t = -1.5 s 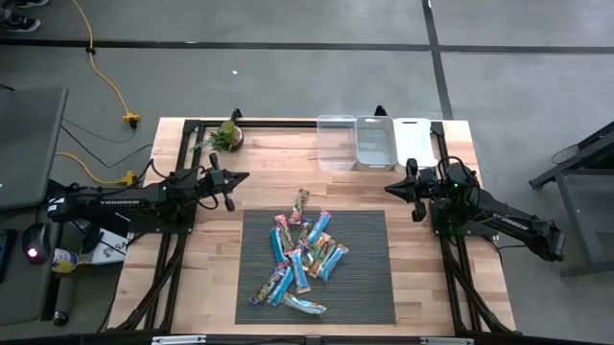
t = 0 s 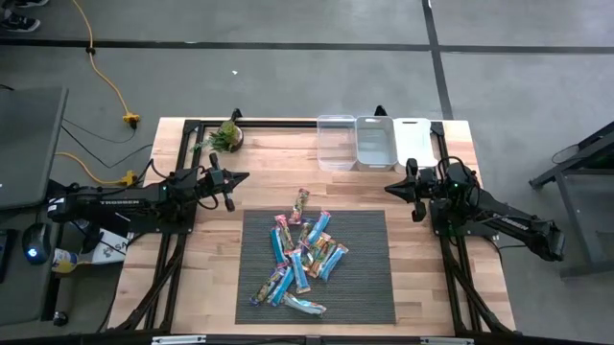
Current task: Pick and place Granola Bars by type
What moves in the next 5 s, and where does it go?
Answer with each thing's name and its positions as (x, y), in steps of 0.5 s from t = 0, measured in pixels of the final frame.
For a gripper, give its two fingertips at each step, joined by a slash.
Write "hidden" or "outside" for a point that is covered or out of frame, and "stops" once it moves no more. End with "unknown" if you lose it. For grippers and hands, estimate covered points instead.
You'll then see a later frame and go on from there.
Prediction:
robot's right gripper: (385, 189)/(385, 189) (384, 189)/(384, 189) (385, 189)/(385, 189) (388, 183)/(388, 183) (393, 179)/(393, 179) (396, 175)/(394, 168) (372, 223)/(365, 213) (355, 261)/(348, 253) (343, 259)/(336, 251) (337, 265)/(331, 257) (338, 266)/(331, 257)

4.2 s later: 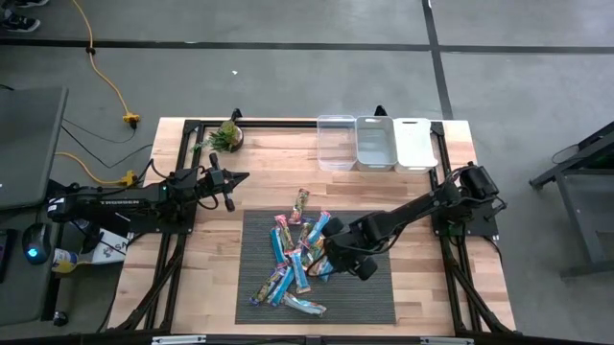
blue granola bar: (333, 262) (333, 262) (333, 262) (333, 262) (334, 263) (334, 263) (334, 265) (316, 271) (290, 262) (267, 211) (284, 140)
robot's right gripper: (341, 261)/(334, 253) (336, 265)/(330, 257) (337, 264)/(331, 255) (339, 264)/(334, 255) (340, 266)/(335, 256) (342, 264)/(339, 259) (342, 265)/(340, 261) (330, 273)/(328, 269) (294, 272)/(291, 269) (263, 219)/(261, 214) (285, 139)/(287, 136)

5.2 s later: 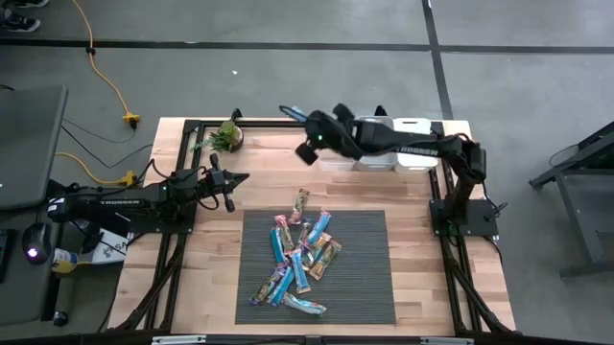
blue granola bar: (304, 118) (332, 118) (333, 137) (332, 142) (331, 147) stops
robot's right gripper: (311, 128)/(313, 125) (336, 128)/(339, 127) (336, 147)/(338, 146) (331, 150)/(336, 148) (330, 148)/(336, 145) (325, 135)/(329, 129) (322, 180)/(321, 170) (333, 222)/(328, 213) (340, 257)/(333, 250) (335, 260)/(327, 251) (334, 263)/(324, 254)

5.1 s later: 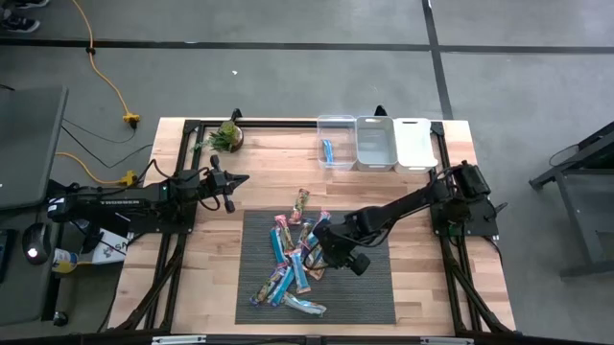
brown and green granola bar: (325, 260) (323, 258) (320, 255) (320, 217) (319, 178) (319, 140) (334, 119) (333, 129) hidden hidden hidden
robot's right gripper: (334, 263)/(324, 254) (332, 261)/(323, 253) (328, 256)/(324, 251) (326, 255)/(323, 251) (307, 219)/(307, 214) (317, 144)/(321, 140) (338, 121)/(342, 120) (327, 140)/(331, 139) (331, 144)/(334, 144) (330, 147)/(335, 147) (313, 145)/(320, 143)

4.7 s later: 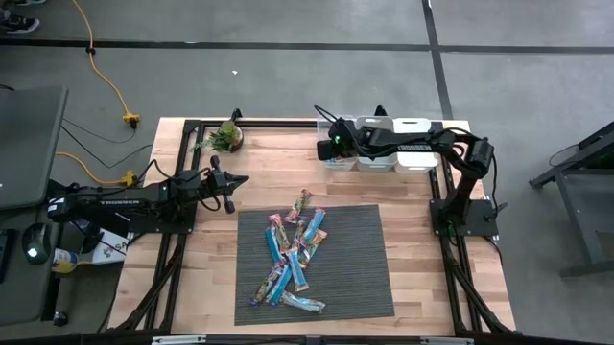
robot's right gripper: (328, 147)/(335, 146) (300, 149)/(305, 145) (297, 202)/(294, 194) (308, 241)/(302, 231) (319, 256)/(311, 248) (309, 261)/(301, 254) (311, 254)/(303, 248) (308, 258)/(300, 252) (309, 259)/(301, 254) stops

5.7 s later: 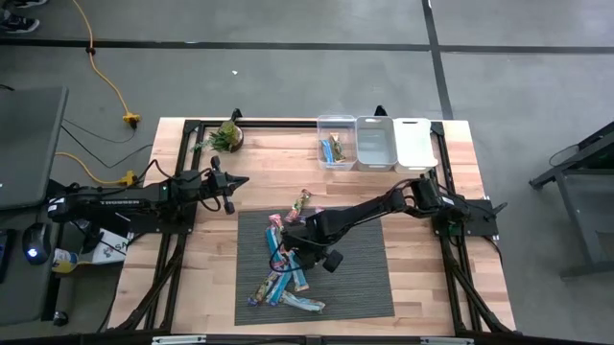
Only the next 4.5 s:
brown and teal granola bar: hidden hidden hidden (281, 211) (276, 161) (318, 86) (333, 110) (339, 129) (340, 139) (338, 143)
robot's right gripper: (311, 253)/(308, 251) (308, 247)/(306, 244) (290, 237)/(289, 234) (272, 207)/(272, 203) (270, 155)/(271, 152) (312, 88)/(314, 86) (326, 96)/(329, 95) (329, 121)/(332, 121) (334, 128)/(337, 128) (331, 135)/(336, 134)

